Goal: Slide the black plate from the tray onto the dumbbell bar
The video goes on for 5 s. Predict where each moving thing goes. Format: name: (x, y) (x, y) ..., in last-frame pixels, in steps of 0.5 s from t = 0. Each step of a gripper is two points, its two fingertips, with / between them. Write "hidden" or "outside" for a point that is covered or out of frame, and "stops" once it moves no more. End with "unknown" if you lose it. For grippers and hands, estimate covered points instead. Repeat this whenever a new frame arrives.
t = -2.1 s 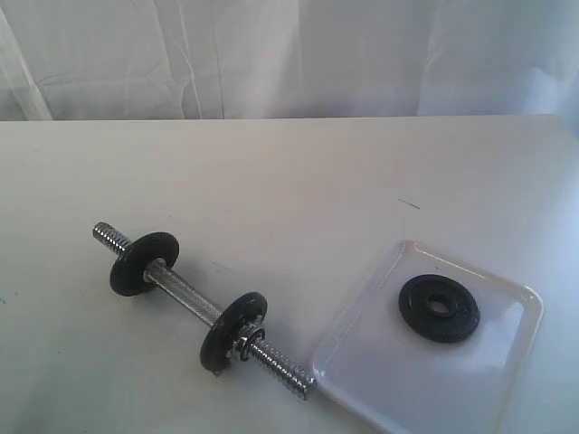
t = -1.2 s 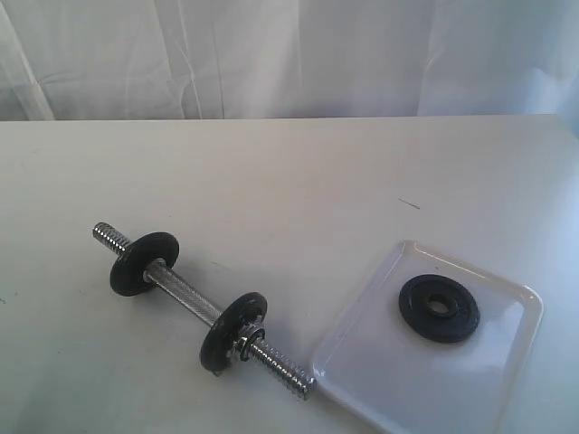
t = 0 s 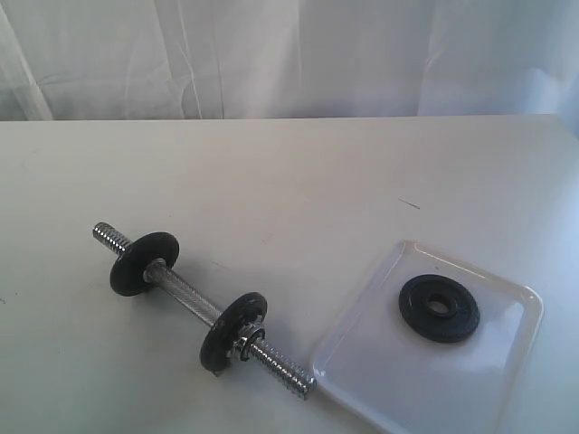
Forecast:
chrome dumbbell bar with plates: (194, 306) (194, 306) (194, 306) (194, 306) (194, 306) (194, 306) (189, 313) (182, 315) (175, 315) (166, 325) (159, 333)
robot's left gripper: outside outside (118, 290)/(121, 288) (123, 305)/(183, 252) (156, 322)/(205, 261) (172, 323)/(214, 267) (186, 312)/(205, 287) (181, 309)/(205, 291) (178, 293)/(204, 280) (179, 296)/(205, 298) (177, 319)/(198, 334)

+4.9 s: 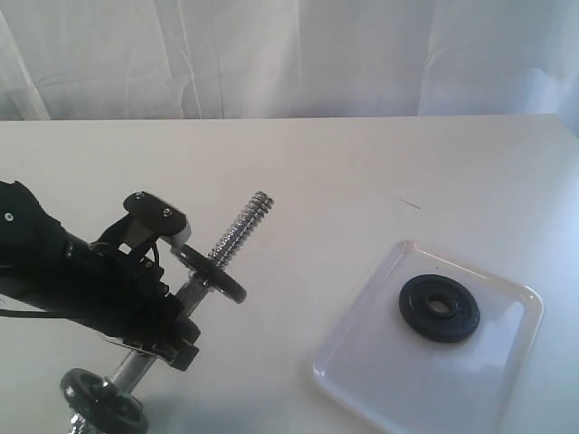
robot's right gripper: outside outside outside outside outside outside (559, 135)/(559, 135) (434, 240)/(434, 240) (440, 298)/(440, 297) (397, 316)/(470, 279) (417, 308)/(502, 284)

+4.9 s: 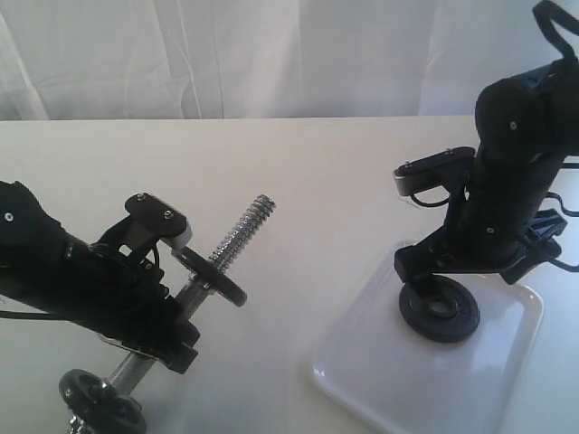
black weight plate: (439, 308) (439, 308) (439, 308) (440, 308) (442, 308) (438, 309) (422, 314) (420, 313) stops
robot's right gripper: (419, 308)/(504, 281) (410, 306)/(491, 291) (401, 314)/(479, 301) (402, 326)/(479, 312) (408, 333)/(478, 320) (408, 333)/(476, 317) (391, 348)/(450, 317) (391, 350)/(446, 315) (387, 351)/(445, 313) (386, 349)/(444, 310) (389, 349)/(447, 317)

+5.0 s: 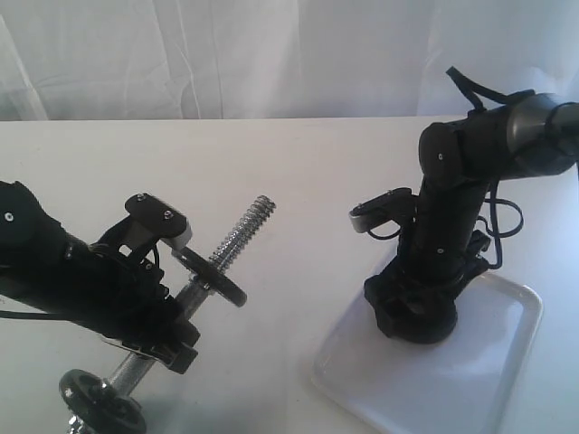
chrome dumbbell bar with plates: (159, 335) (159, 336) (159, 340) (159, 345) stops
black weight plate: (417, 310) (405, 304) (383, 286) (352, 251) (324, 221) (308, 223) (306, 225) (305, 227) (307, 231) (306, 234) (303, 237)
robot's left gripper: (177, 320)/(198, 335) (177, 320)/(198, 335) (178, 324)/(196, 343) (179, 329)/(194, 351) (181, 332)/(193, 357) (181, 332)/(194, 356) (181, 334)/(194, 359) (183, 334)/(196, 358) (183, 333)/(197, 358) (184, 333)/(197, 357) (187, 330)/(201, 353)
robot's right gripper: (389, 349)/(447, 317) (377, 349)/(443, 326) (338, 309)/(401, 289) (310, 226)/(358, 234) (293, 207)/(334, 230) (275, 215)/(315, 239) (271, 218)/(312, 243) (270, 215)/(312, 245) (274, 220)/(318, 247) (274, 224)/(318, 252) (269, 221)/(313, 255)

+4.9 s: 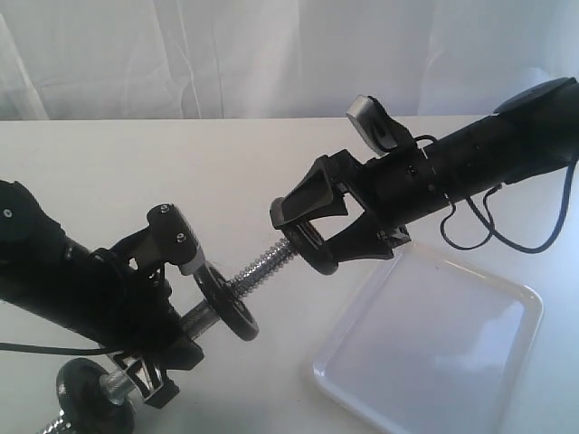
chrome dumbbell bar with plates: (163, 345) (157, 348) (157, 346) (162, 342) (161, 343) (161, 343) (162, 344) (163, 348) (164, 356) (168, 360) (173, 361)
black weight plate: (305, 236) (293, 239) (276, 246) (254, 258) (243, 270) (238, 275) (235, 285) (238, 301) (241, 311) (245, 315) (250, 315)
robot's left gripper: (186, 331)/(200, 355) (184, 330)/(198, 354) (179, 331)/(193, 354) (187, 319)/(202, 343) (187, 321)/(201, 345) (187, 319)/(201, 343) (186, 320)/(200, 343) (185, 335)/(200, 358) (187, 345)/(202, 366) (186, 346)/(202, 367) (189, 343)/(209, 366)
robot's right gripper: (270, 222)/(314, 256) (249, 229)/(297, 258) (240, 233)/(289, 260) (210, 250)/(260, 278) (197, 263)/(253, 286) (212, 256)/(265, 282) (302, 179)/(340, 229) (345, 150)/(346, 150) (329, 115)/(329, 115) (324, 117)/(324, 117) (324, 118)/(324, 118)

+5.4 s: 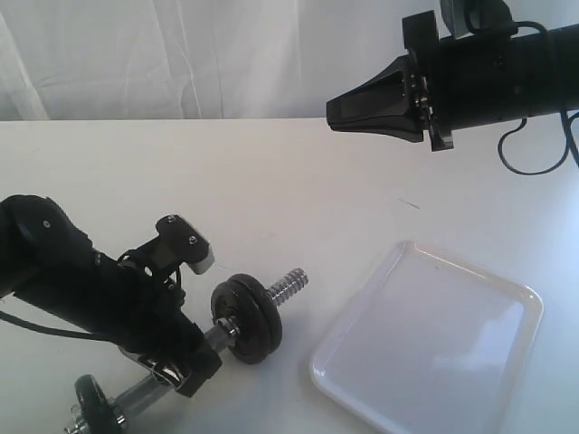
chrome dumbbell bar with plates: (177, 362) (175, 360) (174, 359) (176, 364) (181, 367) (183, 361) (183, 353) (184, 347) (184, 340) stops
black weight plate: (254, 315) (251, 312) (248, 309) (255, 317) (265, 324) (270, 321) (274, 315) (276, 309) (276, 300) (274, 293) (271, 292)
robot's left gripper: (188, 337)/(217, 369) (176, 362)/(204, 400) (175, 367)/(201, 404) (176, 368)/(200, 403) (186, 370)/(200, 392) (189, 364)/(204, 386) (190, 349)/(205, 370) (193, 341)/(208, 363) (199, 324)/(215, 344) (188, 335)/(205, 355) (201, 323)/(217, 343)
robot's right gripper: (324, 118)/(324, 118) (324, 118)/(324, 118) (324, 118)/(324, 118) (324, 118)/(324, 118) (324, 118)/(324, 118) (325, 123)/(325, 123) (325, 123)/(325, 123) (326, 125)/(326, 125) stops

